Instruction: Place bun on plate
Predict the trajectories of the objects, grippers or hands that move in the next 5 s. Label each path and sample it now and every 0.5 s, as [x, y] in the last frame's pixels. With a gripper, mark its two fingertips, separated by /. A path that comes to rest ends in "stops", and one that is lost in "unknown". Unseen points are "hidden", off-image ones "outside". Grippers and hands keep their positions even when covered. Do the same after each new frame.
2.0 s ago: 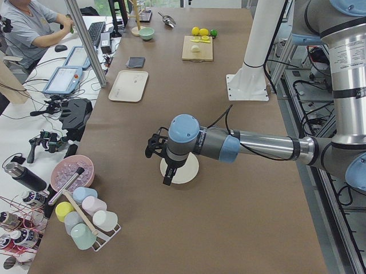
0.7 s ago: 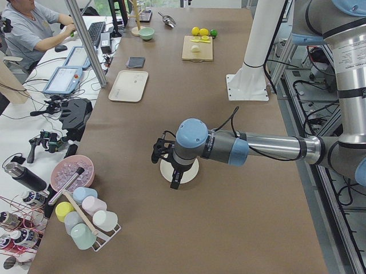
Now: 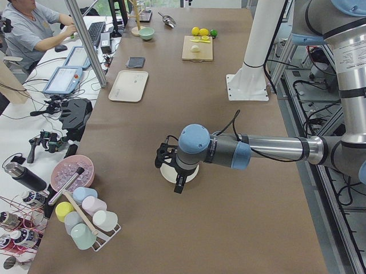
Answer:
round cream plate: [180, 168] [180, 168] [180, 168] [180, 168] [179, 168] [179, 167] [179, 167] [179, 166] [180, 166] [179, 163] [174, 153]
robot's left gripper: [178, 188]/[183, 168] [178, 188]/[184, 168] [178, 189]/[184, 170] [174, 185]/[179, 167] [170, 187]/[176, 170] [168, 192]/[172, 175] [169, 191]/[173, 176] [173, 185]/[175, 178] [176, 184]/[177, 180] [177, 184]/[177, 183] [171, 170]/[172, 169]

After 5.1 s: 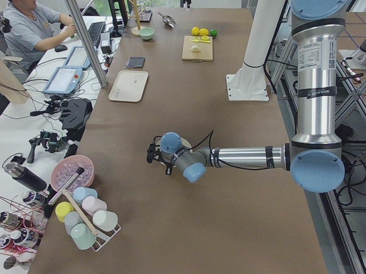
round cream plate: [174, 152] [175, 127] [176, 102] [176, 83] stops
small pale bun: [195, 49] [195, 49] [195, 49] [195, 49] [195, 49] [195, 49] [195, 49] [195, 49] [195, 49] [195, 49] [188, 60]
robot's left gripper: [170, 166]/[170, 166] [167, 125]/[167, 124] [173, 98]/[173, 98] [178, 94]/[178, 94] [178, 94]/[178, 88] [178, 95]/[177, 84] [178, 95]/[177, 84] [178, 95]/[177, 84] [178, 95]/[177, 84] [178, 94]/[177, 83] [179, 100]/[178, 87]
robot's right gripper: [189, 8]/[185, 4] [185, 12]/[182, 8] [183, 18]/[181, 15] [184, 26]/[181, 22] [187, 39]/[184, 34] [189, 45]/[188, 39] [192, 46]/[191, 42] [194, 50]/[193, 45] [195, 50]/[194, 48] [194, 50]/[194, 49] [185, 57]/[184, 57]

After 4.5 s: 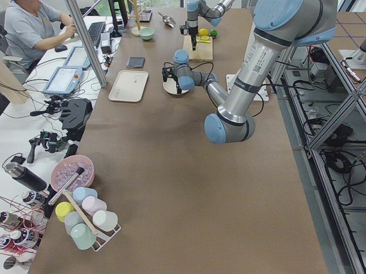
small pale bun: [195, 49] [188, 60] [182, 71] [177, 80] hidden hidden hidden hidden [178, 87] stops
robot's left gripper: [178, 94]/[177, 82] [179, 100]/[178, 88] [176, 109]/[174, 96] [179, 116]/[177, 102] [179, 116]/[177, 102] [178, 116]/[176, 102] [177, 115]/[176, 102] [176, 118]/[176, 104] [171, 152]/[175, 136] [180, 178]/[184, 159] [176, 186]/[180, 167]
robot's right gripper: [194, 50]/[194, 49] [184, 57]/[184, 57] [175, 73]/[175, 72] [175, 81]/[175, 80] [176, 83]/[176, 82] [177, 85]/[177, 80] [176, 84]/[176, 78] [176, 63]/[176, 57] [176, 37]/[174, 32] [179, 17]/[176, 12] [184, 10]/[181, 5]

